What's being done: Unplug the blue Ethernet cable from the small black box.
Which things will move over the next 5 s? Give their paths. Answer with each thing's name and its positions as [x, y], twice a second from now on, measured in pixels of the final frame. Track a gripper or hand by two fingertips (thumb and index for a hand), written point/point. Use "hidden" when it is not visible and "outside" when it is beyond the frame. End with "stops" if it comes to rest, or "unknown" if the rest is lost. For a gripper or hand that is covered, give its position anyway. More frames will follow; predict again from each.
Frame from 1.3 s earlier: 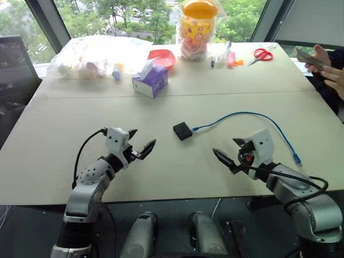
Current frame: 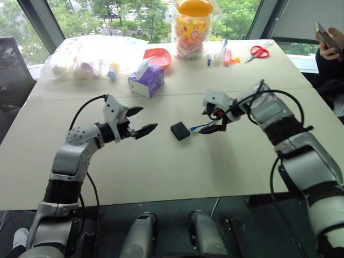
small black box: [180, 131] [182, 116] [183, 97] [176, 106] [170, 115] [164, 121] [162, 123] [161, 124] [160, 126] [160, 128] [160, 129]
blue Ethernet cable: [254, 114] [255, 113] [255, 112] [250, 121] [247, 125] [244, 125] [243, 125] [244, 126] [245, 129] stops
smartphone: [328, 39] [327, 41] [325, 44] [323, 45] [322, 46] [322, 47] [321, 47] [320, 48] [320, 48] [321, 49] [320, 51]
left gripper: [144, 108]/[158, 124] [149, 112]/[162, 127] [156, 115]/[168, 129] [167, 111]/[176, 124] [172, 110]/[176, 121] [169, 116]/[170, 123] [166, 118]/[167, 125] [165, 119]/[167, 126] [164, 121]/[166, 128] [164, 123]/[165, 130] [164, 124]/[166, 132]
right gripper: [202, 114]/[198, 132] [198, 108]/[195, 119] [195, 100]/[193, 103] [190, 109]/[188, 112] [186, 116]/[184, 120] [184, 119]/[178, 131] [181, 123]/[174, 137] [178, 127]/[173, 136] [175, 129]/[171, 136] [172, 130]/[169, 138] [171, 132]/[168, 139]
human hand on the left: [329, 29]/[316, 37] [329, 31]/[314, 39] [326, 33]/[311, 40] [325, 35]/[309, 42] [323, 39]/[308, 44] [321, 40]/[308, 45] [323, 38]/[307, 45] [323, 39]/[307, 46] [322, 42]/[307, 47] [321, 44]/[307, 48] [319, 43]/[307, 51]
human hand on the right: [333, 49]/[321, 43] [332, 51]/[320, 46] [330, 52]/[317, 47] [328, 54]/[315, 49] [327, 54]/[314, 50] [326, 55]/[314, 50] [327, 56]/[314, 51] [327, 56]/[314, 52] [326, 57]/[314, 53] [326, 57]/[314, 53] [325, 58]/[313, 57]

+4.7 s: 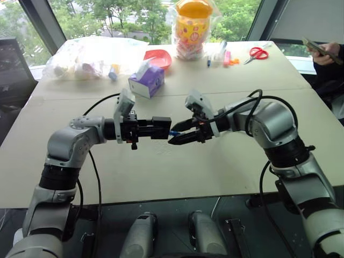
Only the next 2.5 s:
small black box: [161, 128] [160, 130] [159, 132] [152, 132] [160, 127] [171, 128]
blue Ethernet cable: [246, 129] [246, 131] [246, 132] [258, 129] [266, 121] [266, 123]
left gripper: [164, 123]/[166, 131] [164, 125]/[166, 133] [163, 127]/[164, 135] [156, 127]/[157, 134] [163, 123]/[165, 131] [175, 124]/[177, 131]
right gripper: [171, 130]/[168, 142] [170, 133]/[169, 137] [169, 135]/[168, 139] [187, 133]/[185, 137] [206, 97]/[197, 104] [224, 105]/[210, 113]
human hand on the right: [328, 56]/[314, 53] [322, 59]/[312, 60] stops

